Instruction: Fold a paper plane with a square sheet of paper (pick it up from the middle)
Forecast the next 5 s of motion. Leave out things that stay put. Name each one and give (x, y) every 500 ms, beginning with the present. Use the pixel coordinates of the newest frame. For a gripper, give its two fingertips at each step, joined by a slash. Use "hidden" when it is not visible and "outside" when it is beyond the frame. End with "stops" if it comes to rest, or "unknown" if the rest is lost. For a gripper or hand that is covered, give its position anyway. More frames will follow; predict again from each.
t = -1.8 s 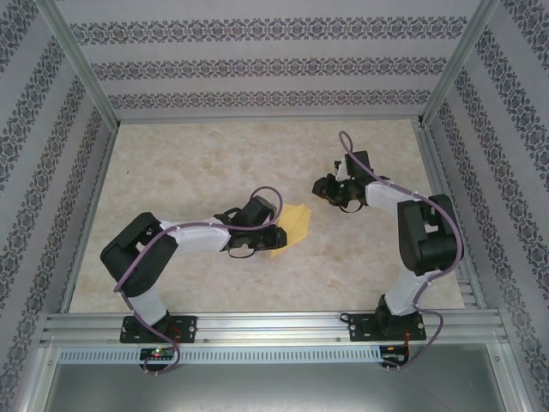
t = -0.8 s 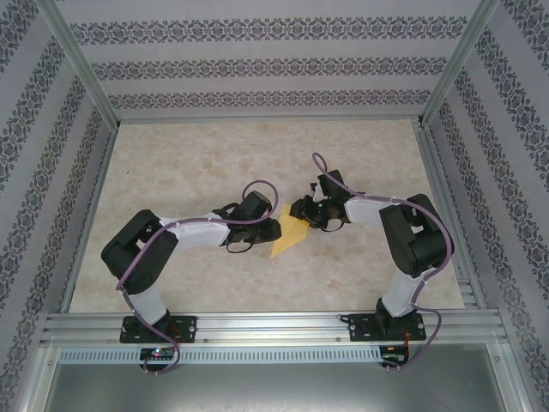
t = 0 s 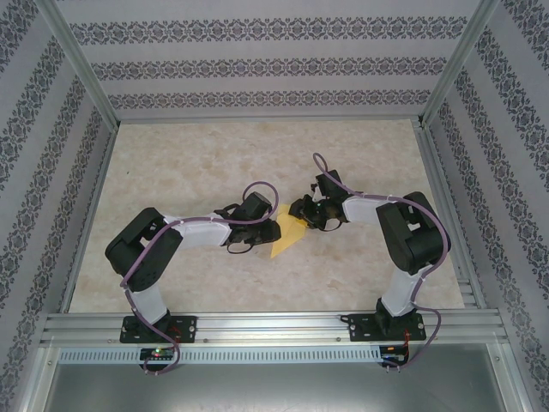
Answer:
yellow folded paper: (290, 227) (287, 227) (284, 216) (278, 198) (274, 188) hidden hidden (252, 215) (250, 213) (251, 215) (264, 220)
robot's left gripper: (268, 237)/(276, 235) (268, 237)/(276, 235) (258, 237)/(267, 233) (256, 220)/(270, 210) (266, 209)/(269, 207) (255, 202)/(255, 202) (242, 210)/(245, 210) (254, 222)/(267, 225) (204, 215)/(232, 206) (186, 225)/(212, 211) (193, 226)/(218, 212)
robot's right gripper: (289, 215)/(296, 220) (285, 214)/(290, 219) (280, 223)/(280, 223) (273, 193)/(273, 193) (269, 186)/(270, 187) (289, 185)/(297, 192) (319, 191)/(338, 200) (330, 197)/(348, 209) (268, 218)/(278, 221) (234, 230)/(241, 231) (250, 238)/(257, 239)

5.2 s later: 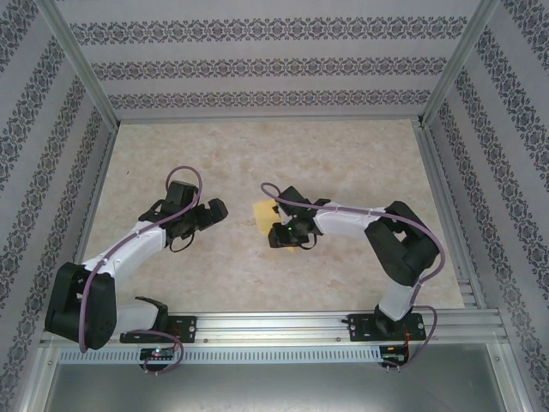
robot's left gripper: (197, 226)/(222, 212) (208, 221)/(230, 207) (217, 224)/(239, 210) (233, 236)/(255, 225) (248, 240)/(264, 232) (255, 246)/(269, 238) (260, 247)/(272, 239) (264, 244)/(274, 237) (267, 238)/(276, 231) (268, 236)/(274, 231) (271, 234)/(273, 232)
robot's right gripper: (272, 244)/(280, 244) (272, 226)/(282, 227) (266, 236)/(274, 236) (274, 227)/(282, 228) (275, 235)/(281, 237) (277, 233)/(283, 235) (278, 231)/(283, 234) (279, 231)/(283, 234) (278, 231)/(283, 233) (278, 230)/(282, 233) (282, 227)/(289, 232)

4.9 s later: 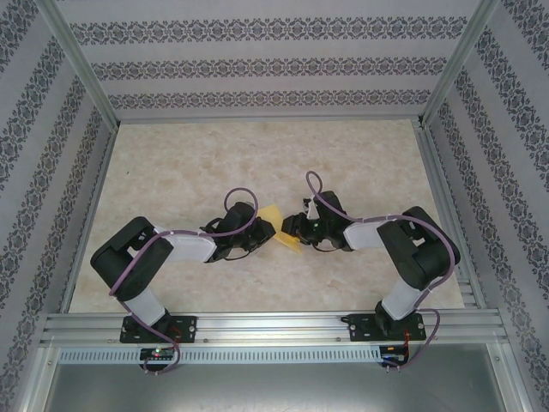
yellow folded paper: (274, 226) (274, 226) (269, 224) (264, 224) stops
robot's left gripper: (271, 234)/(274, 232) (270, 235)/(271, 234) (261, 233)/(262, 232) (258, 232)/(259, 231) (257, 230)/(259, 229) (252, 227)/(257, 223) (233, 215)/(240, 207) (238, 222)/(245, 215) (251, 227)/(257, 221) (257, 228)/(262, 224) (262, 228)/(266, 226)
robot's right gripper: (280, 229)/(286, 233) (281, 224)/(295, 222) (272, 245)/(285, 234) (264, 248)/(273, 234) (264, 242)/(268, 235) (264, 236)/(265, 234) (265, 235)/(265, 235) (268, 228)/(268, 228) (266, 232)/(266, 232) (269, 232)/(269, 232) (271, 234)/(271, 234)

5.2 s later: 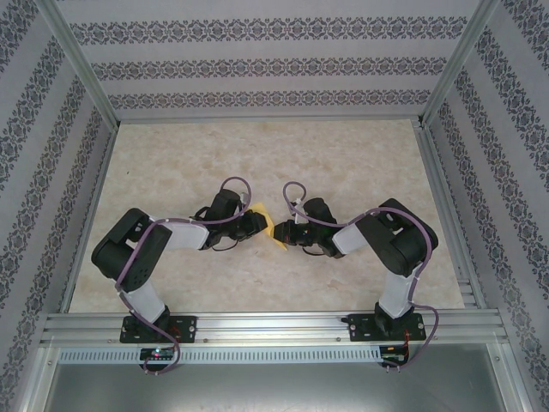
robot's right gripper: (271, 234)/(271, 234) (271, 234)/(272, 235) (275, 238)/(279, 239) (276, 241)/(280, 241) (278, 242)/(278, 242) (276, 239)/(276, 239) (276, 241)/(277, 242) (277, 244)/(278, 244) (278, 245)/(280, 245) (281, 247)/(281, 247) (281, 240)/(283, 241)

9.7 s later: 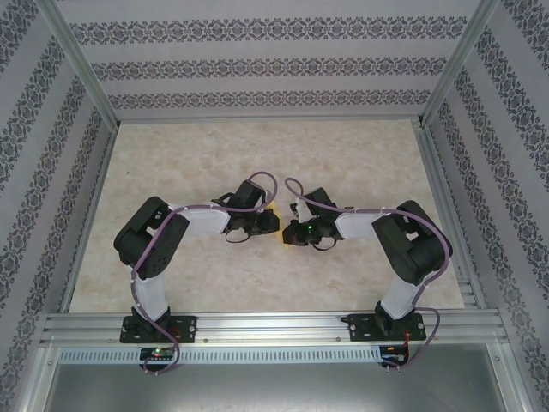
robot's left gripper: (274, 228)/(277, 228) (273, 224)/(276, 224) (274, 225)/(277, 225) (261, 216)/(263, 215) (245, 205)/(248, 204) (269, 225)/(272, 225) (286, 235)/(287, 235) (276, 231)/(277, 231) (265, 219)/(266, 218) (249, 205)/(251, 204) (235, 203)/(246, 200)
robot's right gripper: (283, 242)/(283, 242) (286, 246)/(286, 246) (287, 248)/(287, 248) (288, 249)/(288, 249) (289, 251)/(289, 251) (289, 251)/(289, 251) (289, 251)/(289, 251) (289, 251)/(289, 251) (289, 250)/(289, 250) (289, 251)/(290, 251) (288, 222)/(304, 224)

